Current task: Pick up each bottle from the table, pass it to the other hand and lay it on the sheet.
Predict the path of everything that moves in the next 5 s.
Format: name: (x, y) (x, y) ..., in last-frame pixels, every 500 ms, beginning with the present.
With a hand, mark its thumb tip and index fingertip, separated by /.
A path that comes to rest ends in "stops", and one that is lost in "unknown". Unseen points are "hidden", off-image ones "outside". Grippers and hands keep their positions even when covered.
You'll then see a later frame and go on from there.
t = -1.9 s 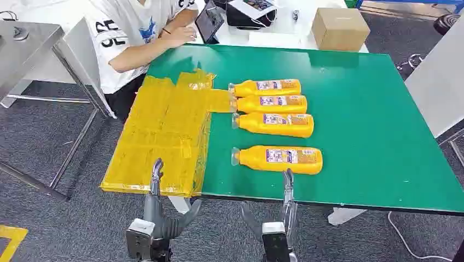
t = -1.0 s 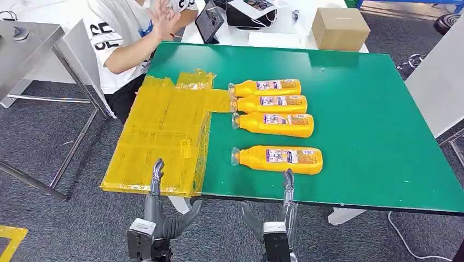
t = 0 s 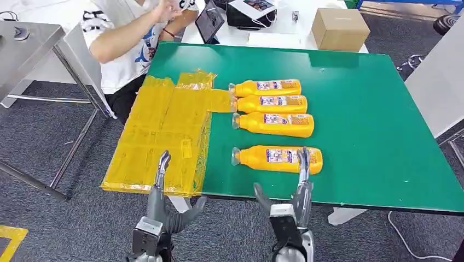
orange detergent bottle: (278, 159) (278, 159) (278, 159) (278, 159) (279, 160) (277, 161) (273, 156) (263, 144) (283, 120) (265, 132) (239, 150)
left robot hand: (204, 198)/(167, 152) (206, 174)/(174, 128) (207, 160)/(178, 115) (206, 163)/(178, 119) (208, 167)/(181, 122) (212, 168)/(187, 124) (216, 169)/(193, 125) (215, 172)/(190, 128) (214, 171)/(190, 128) (224, 180)/(206, 132) (232, 190)/(217, 139)
right robot hand: (257, 185)/(303, 148) (260, 159)/(294, 122) (260, 152)/(279, 114) (269, 169)/(273, 131) (291, 178)/(288, 140) (298, 181)/(293, 144) (293, 180)/(291, 145) (281, 173)/(284, 141) (280, 151)/(309, 122) (257, 164)/(289, 132) (236, 183)/(260, 148)
human hand on the left: (165, 2)/(179, 6) (175, 11)/(187, 15) (186, 20)/(198, 24) (194, 26)/(206, 28) (172, 35)/(181, 39) (136, 74)/(137, 83) (129, 114)/(125, 130) (131, 112)/(127, 128) (134, 109)/(130, 123) (137, 101)/(136, 116) (138, 96)/(138, 111)

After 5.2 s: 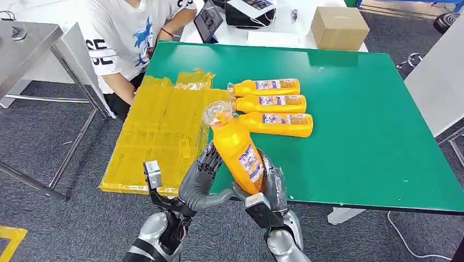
orange detergent bottle: (238, 151) (213, 168) (204, 180) (203, 180) (193, 167) (181, 152) (166, 138) (157, 134) (161, 150) (161, 154) (162, 154)
orange detergent bottle: (273, 124) (273, 124) (273, 124) (273, 124) (273, 124) (273, 124) (273, 124) (275, 125) (284, 147) (288, 159) (288, 159)
left robot hand: (233, 192)/(218, 140) (225, 190)/(215, 138) (221, 192)/(212, 143) (219, 189)/(211, 156) (211, 174)/(193, 149) (201, 156)/(170, 137) (180, 147)/(165, 123) (162, 147)/(170, 118) (166, 162)/(179, 139) (169, 164)/(179, 139) (174, 162)/(178, 132)
right robot hand: (235, 185)/(258, 150) (221, 202)/(233, 162) (212, 211)/(221, 170) (210, 211)/(214, 162) (210, 209)/(214, 158) (210, 207)/(214, 156) (233, 199)/(245, 132) (257, 191)/(277, 106) (261, 188)/(275, 104) (259, 187)/(268, 109) (255, 186)/(260, 114)
human hand on the left: (138, 96)/(138, 111) (138, 94)/(138, 110) (137, 93)/(138, 109) (137, 93)/(138, 109) (137, 94)/(137, 110) (136, 95)/(137, 111) (185, 90)/(185, 105) (239, 97)/(237, 111) (250, 140)/(248, 153) (223, 115)/(224, 129) (176, 55)/(180, 69)

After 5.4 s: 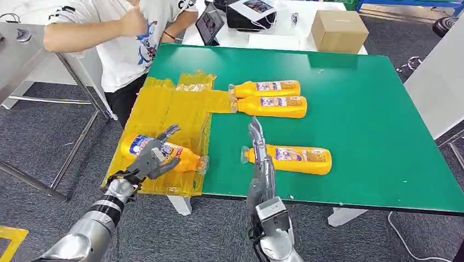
orange detergent bottle: (163, 154) (163, 154) (168, 85) (169, 79) (170, 72) stops
orange detergent bottle: (288, 159) (288, 159) (288, 159) (288, 158) (288, 158) (294, 159) (299, 160) (272, 139) (304, 105) (270, 135) (213, 171)
left robot hand: (178, 160)/(178, 127) (136, 120)/(102, 88) (158, 142)/(116, 103) (166, 147)/(129, 107) (175, 152)/(142, 111) (179, 153)/(148, 113) (183, 155)/(153, 114) (190, 160)/(163, 117) (203, 166)/(180, 121) (217, 175)/(211, 127) (221, 181)/(220, 130)
right robot hand: (252, 185)/(254, 118) (225, 172)/(248, 121) (276, 156)/(297, 114) (280, 165)/(295, 124) (285, 175)/(293, 135) (298, 177)/(302, 141) (310, 178)/(310, 148) (290, 164)/(288, 130) (295, 131)/(328, 101) (267, 160)/(292, 129) (219, 195)/(235, 164)
human hand on the left: (138, 7)/(145, 22) (141, 120)/(128, 135) (144, 73)/(138, 93) (137, 94)/(131, 112) (131, 114)/(125, 131) (131, 114)/(125, 131) (131, 114)/(125, 130) (130, 114)/(124, 130) (131, 114)/(125, 130) (122, 53)/(130, 63) (251, 104)/(248, 117)

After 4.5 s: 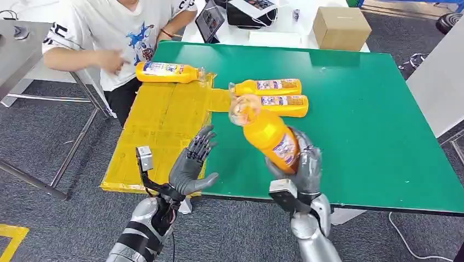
orange detergent bottle: (270, 135) (213, 171) (209, 170) (205, 170) (194, 158) (181, 143) (161, 124) (161, 127) (158, 140) (154, 148) (155, 151)
orange detergent bottle: (270, 106) (272, 106) (276, 132) (280, 159) (281, 164) stops
left robot hand: (217, 175)/(211, 127) (221, 181)/(220, 130) (219, 181)/(217, 139) (217, 180)/(214, 147) (209, 166)/(196, 139) (199, 149)/(174, 127) (176, 137)/(166, 106) (167, 143)/(183, 114) (166, 153)/(181, 130) (165, 161)/(180, 140) (178, 162)/(184, 132)
right robot hand: (267, 160)/(292, 129) (219, 195)/(235, 164) (215, 196)/(230, 161) (212, 197)/(224, 159) (214, 193)/(225, 152) (217, 189)/(227, 144) (250, 178)/(269, 121) (278, 185)/(320, 102) (282, 181)/(323, 103) (265, 163)/(301, 105) (240, 158)/(293, 109)
human hand on the left: (122, 53)/(130, 63) (251, 104)/(248, 117) (250, 126)/(248, 141) (249, 148)/(249, 165) (209, 139)/(207, 157) (160, 122)/(155, 141) (130, 112)/(124, 130) stops

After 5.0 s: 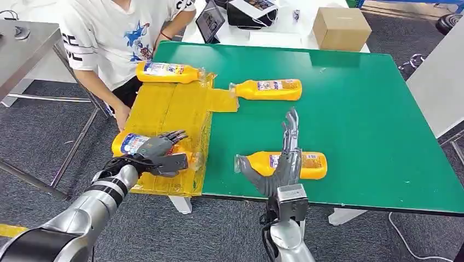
orange detergent bottle: (155, 151) (157, 125) (160, 100) (164, 88) (165, 85) stops
orange detergent bottle: (281, 164) (281, 164) (281, 164) (282, 163) (282, 160) (284, 156) (283, 154) (278, 151) (261, 140) (293, 122) (290, 136)
left robot hand: (178, 162)/(184, 132) (160, 144)/(147, 114) (142, 126)/(109, 96) (144, 130)/(102, 97) (152, 136)/(111, 100) (160, 140)/(125, 103) (168, 141)/(135, 103) (174, 142)/(143, 104) (178, 147)/(147, 108) (194, 155)/(171, 114) (203, 178)/(198, 129)
right robot hand: (240, 158)/(293, 109) (243, 163)/(283, 120) (246, 168)/(273, 131) (263, 172)/(285, 136) (279, 175)/(294, 136) (292, 176)/(300, 136) (301, 177)/(306, 141) (298, 177)/(304, 145) (282, 170)/(288, 139) (291, 149)/(320, 122) (283, 161)/(317, 132)
human hand on the left: (131, 111)/(124, 130) (134, 97)/(128, 117) (136, 84)/(132, 104) (132, 48)/(138, 62) (133, 25)/(140, 34) (124, 15)/(137, 21) (110, 10)/(132, 15) (107, 11)/(130, 14) (107, 12)/(131, 12) (119, 12)/(135, 13) (211, 51)/(218, 57)
human hand on the right: outside outside outside outside (161, 4)/(159, 1) (164, 7)/(164, 2) (165, 10)/(166, 3) (161, 10)/(162, 3) (160, 7)/(162, 1) (165, 2)/(168, 0) (138, 22)/(138, 30)

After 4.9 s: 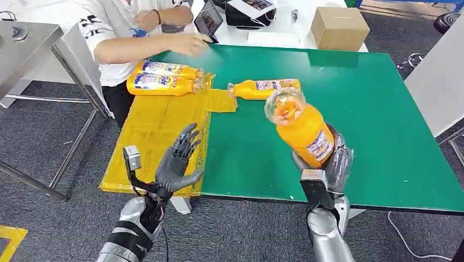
orange detergent bottle: (302, 130) (243, 162) (209, 178) (200, 182) (197, 183) (194, 178) (190, 172) (170, 140) (144, 106) (150, 128) (160, 151)
orange detergent bottle: (265, 90) (277, 106) (276, 158) stops
left robot hand: (202, 171)/(194, 124) (210, 205)/(213, 148) (211, 205)/(218, 145) (212, 204)/(217, 149) (212, 201)/(218, 158) (209, 195)/(210, 155) (207, 188)/(203, 151) (187, 154)/(172, 122) (159, 117)/(141, 90) (155, 142)/(167, 111) (164, 164)/(180, 138)
right robot hand: (294, 153)/(329, 125) (242, 190)/(268, 161) (217, 210)/(232, 179) (210, 214)/(223, 181) (206, 214)/(220, 182) (205, 209)/(219, 171) (204, 204)/(217, 161) (214, 194)/(225, 143) (235, 181)/(247, 123) (271, 174)/(296, 112) (286, 182)/(321, 106)
human hand on the left: (202, 37)/(212, 41) (246, 108)/(245, 118) (245, 151)/(241, 171) (211, 122)/(210, 136) (109, 62)/(119, 65) (119, 82)/(124, 89) (129, 101)/(129, 113) (131, 105)/(129, 120) (129, 101)/(128, 117) (131, 108)/(129, 123) (133, 111)/(130, 125)
human hand on the right: (136, 18)/(136, 25) (146, 39)/(149, 48) (146, 43)/(147, 53) (143, 46)/(147, 56) (142, 45)/(145, 55) (145, 44)/(147, 54) stops

